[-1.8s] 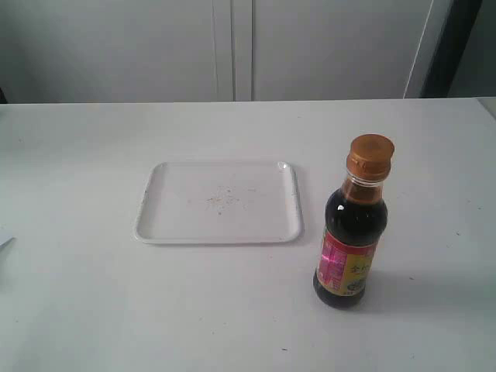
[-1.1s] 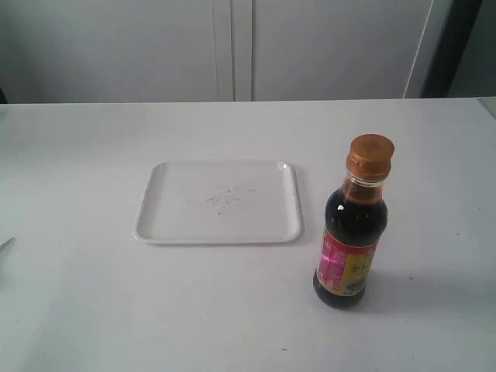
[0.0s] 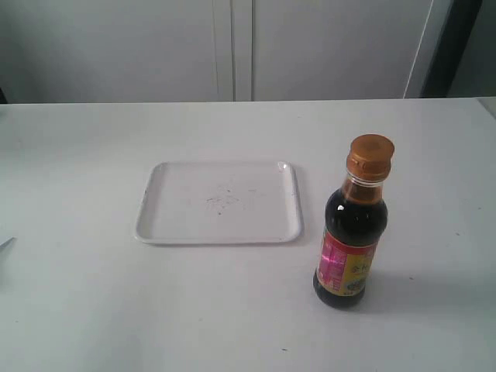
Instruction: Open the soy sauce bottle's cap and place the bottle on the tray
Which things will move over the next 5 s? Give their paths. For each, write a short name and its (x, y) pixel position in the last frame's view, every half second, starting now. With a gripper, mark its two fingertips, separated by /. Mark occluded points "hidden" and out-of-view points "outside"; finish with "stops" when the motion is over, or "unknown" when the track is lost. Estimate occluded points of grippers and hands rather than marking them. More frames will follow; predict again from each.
robot's left gripper: outside outside (126, 65)/(129, 66) (236, 130)/(240, 134) (259, 92)/(307, 154) (332, 93)/(392, 137) (348, 127)/(407, 173) (360, 149)/(416, 192) (356, 186)/(406, 229) (350, 194)/(399, 234) (365, 199)/(418, 248)

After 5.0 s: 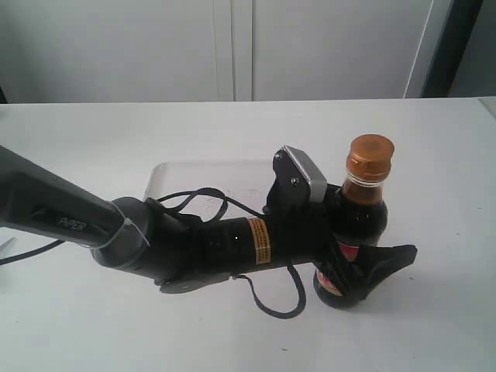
robot's left gripper: (365, 199)/(418, 248) (362, 198)/(415, 247) (357, 208)/(408, 253) (364, 212)/(399, 244) stops
robot's right gripper: outside outside outside outside outside outside outside (453, 184)/(453, 184) (433, 132)/(433, 132) (405, 126)/(405, 126) (380, 141)/(380, 141)

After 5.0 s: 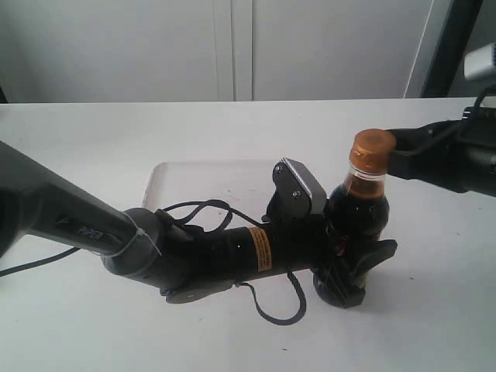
soy sauce bottle with orange flip cap: (355, 221) (355, 221) (355, 221) (355, 220) (355, 221) (354, 221) (350, 194) (320, 143) (262, 123) (231, 120) (217, 117)
robot's left gripper: (365, 212)/(400, 246) (365, 212)/(400, 246) (365, 213)/(400, 246) (365, 213)/(400, 247) (365, 213)/(400, 247) (365, 212)/(400, 246) (363, 197)/(400, 231) (319, 128)/(356, 152) (272, 118)/(305, 136) (242, 118)/(274, 135) (225, 107)/(258, 124)
robot's right gripper: (380, 141)/(380, 141) (375, 139)/(375, 139) (369, 128)/(369, 128) (361, 118)/(361, 118) (345, 115)/(345, 115) (438, 74)/(438, 74) (457, 124)/(457, 124) (427, 174)/(427, 174) (413, 188)/(413, 188) (408, 188)/(408, 188) (401, 187)/(401, 187)

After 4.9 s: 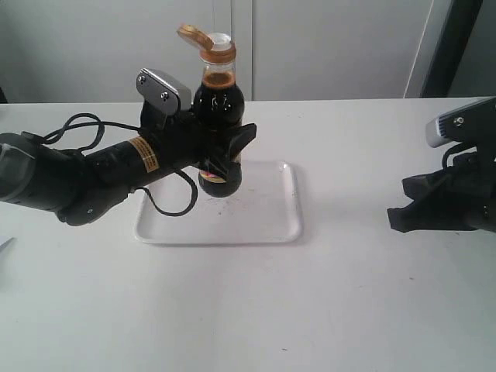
soy sauce bottle with orange flip cap: (218, 115) (216, 122) (215, 128) (214, 137) (212, 138) (208, 141) stops
robot's left gripper: (227, 108)/(259, 125) (219, 125)/(251, 139) (215, 117)/(248, 130) (216, 129)/(248, 141) (214, 131)/(246, 143) (212, 134)/(245, 146) (203, 121)/(248, 136) (202, 103)/(251, 118) (194, 73)/(247, 86) (177, 28)/(237, 39) (166, 17)/(222, 23)
robot's right gripper: (403, 188)/(403, 188) (399, 189)/(399, 189) (394, 201)/(394, 201) (390, 201)/(390, 201) (388, 201)/(388, 201) (388, 201)/(388, 201) (388, 201)/(388, 201) (386, 201)/(386, 201) stops

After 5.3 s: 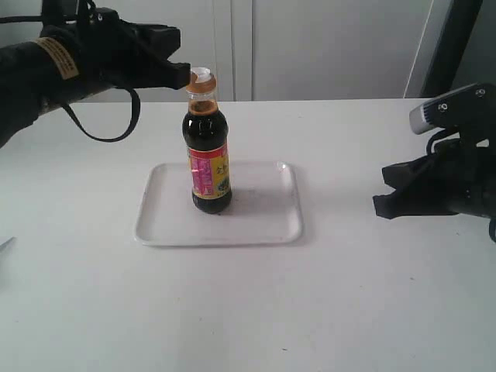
robot's left gripper: (168, 30)/(183, 33) (144, 57)/(148, 57) (49, 87)/(52, 88) (5, 102)/(9, 103) (18, 99)/(22, 100) outside/(3, 108) outside outside outside outside outside
robot's right gripper: (382, 179)/(382, 179) (391, 126)/(391, 126) (453, 75)/(453, 75) outside (352, 128)/(352, 127) (452, 186)/(452, 186) outside outside outside outside outside

